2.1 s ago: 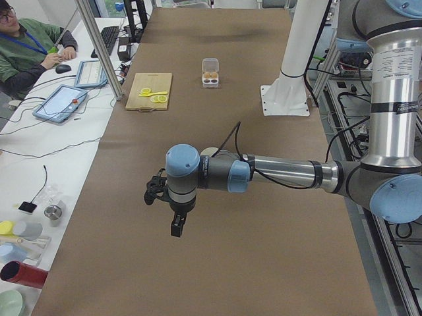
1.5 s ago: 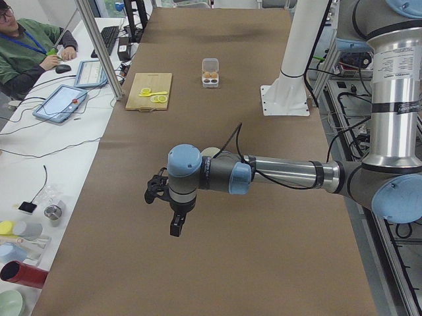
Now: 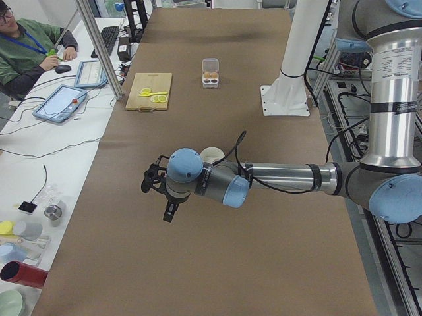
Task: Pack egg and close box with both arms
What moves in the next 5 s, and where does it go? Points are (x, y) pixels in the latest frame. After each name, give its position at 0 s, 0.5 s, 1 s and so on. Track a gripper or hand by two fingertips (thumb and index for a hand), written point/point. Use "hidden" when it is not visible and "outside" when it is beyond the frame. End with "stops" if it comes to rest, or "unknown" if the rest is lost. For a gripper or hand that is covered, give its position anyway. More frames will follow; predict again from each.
robot's left gripper: (169, 216)/(179, 193) (176, 200)/(178, 177) (195, 167)/(191, 149) (207, 163)/(200, 148) (211, 160)/(203, 148) (213, 162)/(205, 151) (215, 162)/(207, 153) (216, 164)/(208, 155) (217, 166)/(209, 156) stops
robot's right gripper: (209, 8)/(207, 4) (206, 15)/(206, 10) (204, 21)/(206, 16) stops

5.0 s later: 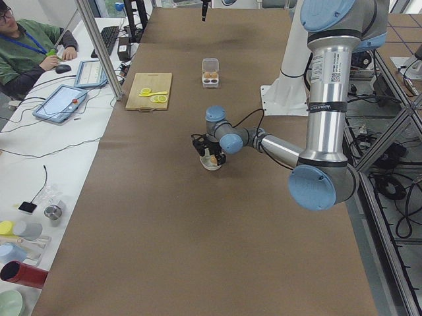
brown egg: (214, 159) (214, 157) (210, 147) (198, 121) (193, 98) (199, 81) (206, 75) (209, 75) (211, 76) stops
robot's left gripper: (219, 165)/(212, 155) (217, 163)/(213, 157) (215, 157)/(211, 151) (200, 133)/(197, 125) (192, 100)/(192, 92) (198, 82)/(200, 74) (206, 79)/(209, 72) (207, 77)/(211, 71) (207, 77)/(212, 72) (210, 79)/(214, 74) (211, 79)/(215, 73)

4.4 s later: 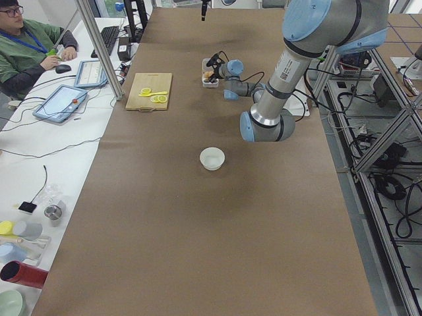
robot's left gripper: (209, 79)/(214, 74) (211, 79)/(215, 73) (210, 77)/(215, 72) (210, 77)/(216, 70) (210, 75)/(216, 67) (212, 68)/(212, 68) (205, 68)/(205, 68) (197, 76)/(197, 76) (181, 87)/(181, 87) (177, 102)/(177, 101) (177, 104)/(177, 104)
robot's right gripper: (204, 22)/(205, 17) (204, 22)/(205, 17) (204, 22)/(205, 17) (204, 22)/(205, 17) (204, 22)/(205, 17) (204, 22)/(205, 17) (204, 25)/(204, 21) (209, 35)/(209, 32) (216, 50)/(216, 49) (218, 71)/(218, 71) (212, 66)/(212, 66)

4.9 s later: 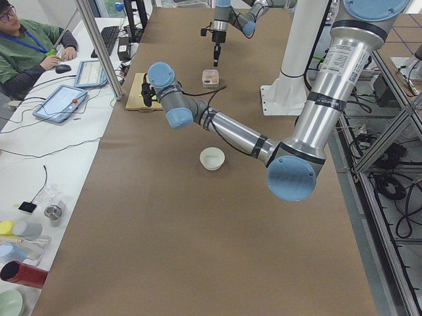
metal rod with green handle: (65, 30) (65, 30) (65, 29) (65, 29) (65, 29) (65, 29) (63, 30) (52, 29) (41, 29) (31, 29) (28, 29)
hand on the left: (56, 55)/(62, 59) (56, 55)/(62, 59) (57, 54)/(62, 59) (57, 54)/(63, 59) (57, 53)/(63, 59) (54, 53)/(60, 59) (52, 52)/(57, 58) (49, 52)/(55, 58) (47, 51)/(53, 57) stops
robot's left gripper: (177, 104)/(177, 104) (175, 109)/(175, 107) (160, 137)/(159, 121) (146, 187)/(151, 168) (152, 220)/(161, 196) (171, 235)/(178, 210) (176, 236)/(183, 212) (180, 234)/(187, 209) (184, 234)/(190, 209) stops
robot's right gripper: (215, 69)/(215, 69) (204, 58)/(204, 58) (193, 43)/(195, 39) (189, 28)/(190, 22) (196, 13)/(194, 6) (208, 12)/(206, 5) (213, 14)/(211, 8) stops

